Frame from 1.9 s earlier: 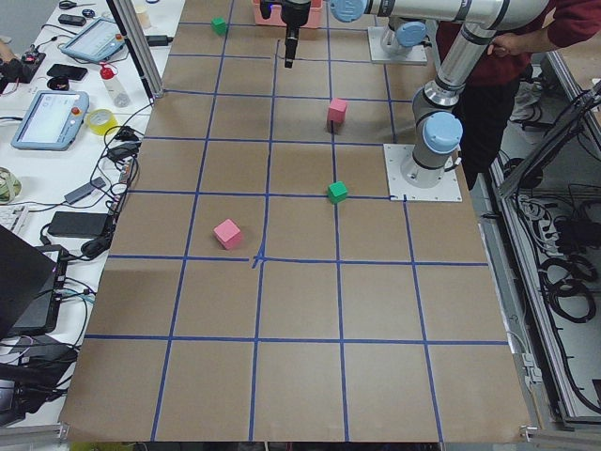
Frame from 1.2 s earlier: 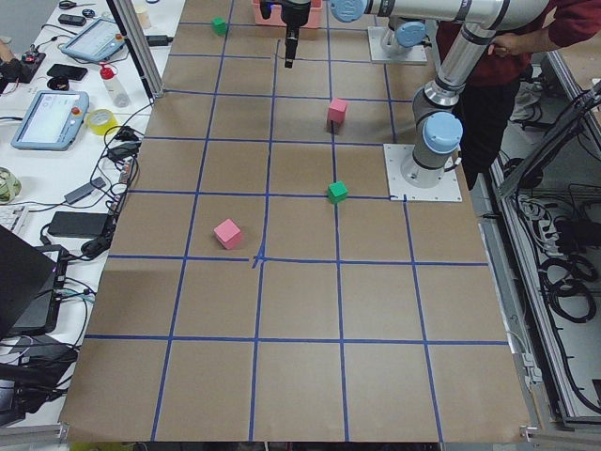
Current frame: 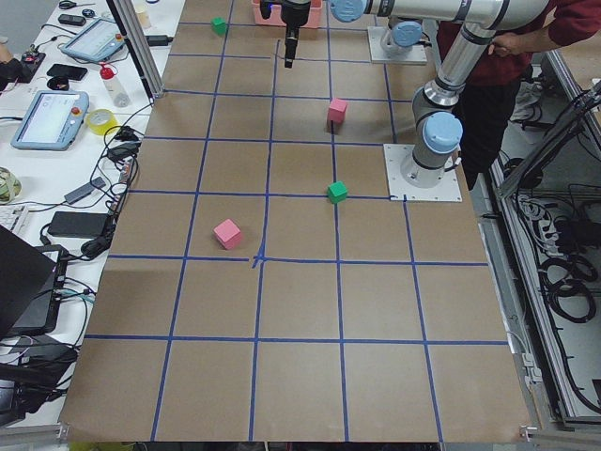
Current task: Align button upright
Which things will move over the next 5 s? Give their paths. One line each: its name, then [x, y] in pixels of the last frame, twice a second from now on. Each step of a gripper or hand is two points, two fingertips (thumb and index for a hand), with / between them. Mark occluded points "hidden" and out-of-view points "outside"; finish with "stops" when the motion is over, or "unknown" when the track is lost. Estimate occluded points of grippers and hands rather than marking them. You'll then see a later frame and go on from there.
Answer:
robot's right gripper: outside outside outside outside [287, 4]/outside [288, 11]/[292, 1] [288, 16]/[293, 6] [290, 18]/[292, 12] [287, 10]/[289, 5] outside outside

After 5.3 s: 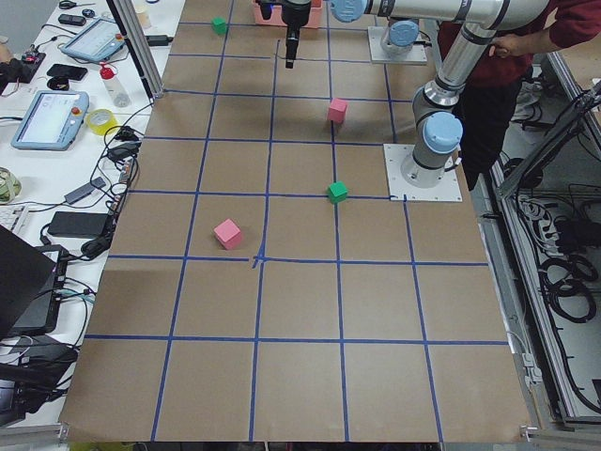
yellow-capped black push button: hidden [253, 35] [248, 56] [247, 78] [250, 91] [252, 96] stops
robot's right gripper: [264, 5]/outside [250, 43]/[252, 38] [244, 74]/[247, 69] [245, 95]/[247, 90] [250, 99]/[253, 93] [245, 80]/[252, 70] [248, 39]/[256, 29] [267, 9]/outside outside outside outside

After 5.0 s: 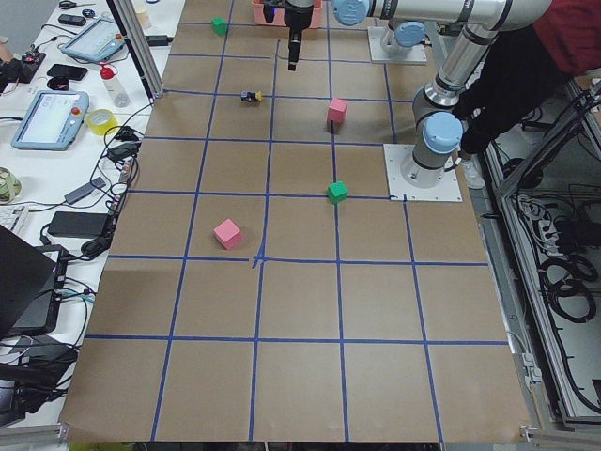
robot's left gripper: [292, 71]/[293, 53] [292, 71]/[293, 53] [292, 71]/[293, 53] [292, 71]/[293, 53] [294, 71]/[295, 52] [288, 72]/[290, 53] [282, 78]/[285, 59] [277, 89]/[281, 70] [270, 95]/[275, 77] [262, 99]/[266, 82] [258, 104]/[261, 87]

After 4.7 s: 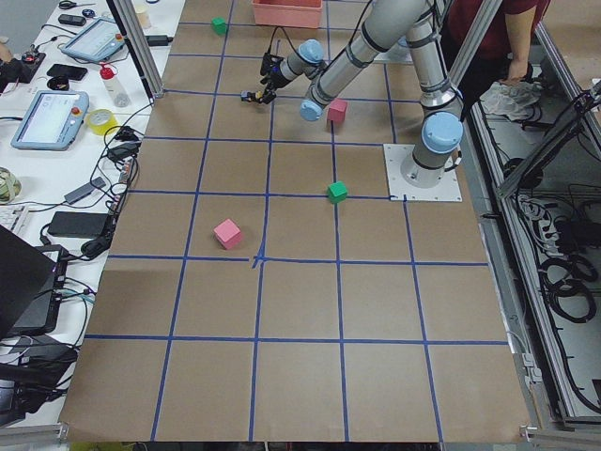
yellow-capped black push button: [252, 96] [252, 96] [252, 96] [251, 95] [250, 94] [245, 85] [255, 82] [264, 79] hidden hidden hidden
human hand on the right: [505, 80]/[511, 85] [505, 77]/[510, 83] [498, 64]/[502, 70] [476, 31]/[477, 37] [457, 2]/[455, 7] [458, 1]/[455, 7] [459, 3]/[456, 10] [460, 6]/[456, 12] [456, 4]/[452, 11] [453, 3]/[449, 10] [449, 2]/[445, 9]
robot's left gripper: [260, 101]/[263, 84] [258, 106]/[260, 89] [258, 106]/[261, 91] [260, 105]/[262, 92] [259, 101]/[261, 93] [256, 93]/[257, 85] [258, 86]/[259, 79] [275, 78]/[274, 70] [281, 77]/[276, 70] [280, 77]/[275, 70] [279, 83]/[273, 76]
robot's right gripper: outside outside outside outside outside [286, 1]/outside [289, 3]/outside [289, 8]/outside [293, 12]/outside stops

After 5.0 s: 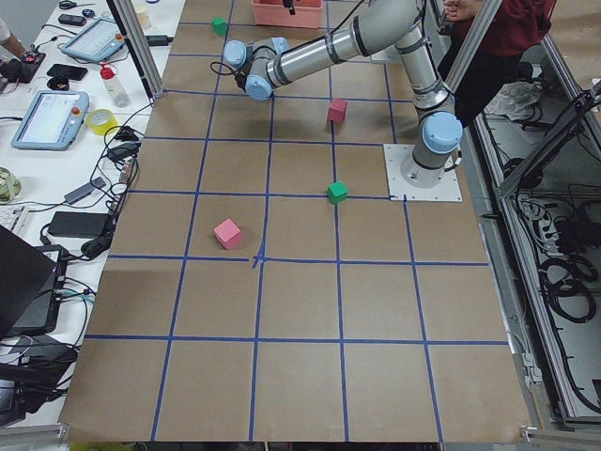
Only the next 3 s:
human hand on the right: [449, 2]/[445, 8] [447, 7]/[443, 14] [446, 12]/[442, 20] [451, 16]/[448, 24] outside outside outside
robot's left gripper: [279, 82]/[273, 76] [280, 84]/[273, 76] [278, 84]/[265, 68] [281, 71]/[270, 53] [279, 72]/[277, 53] [272, 67]/[276, 47] [274, 67]/[278, 48]

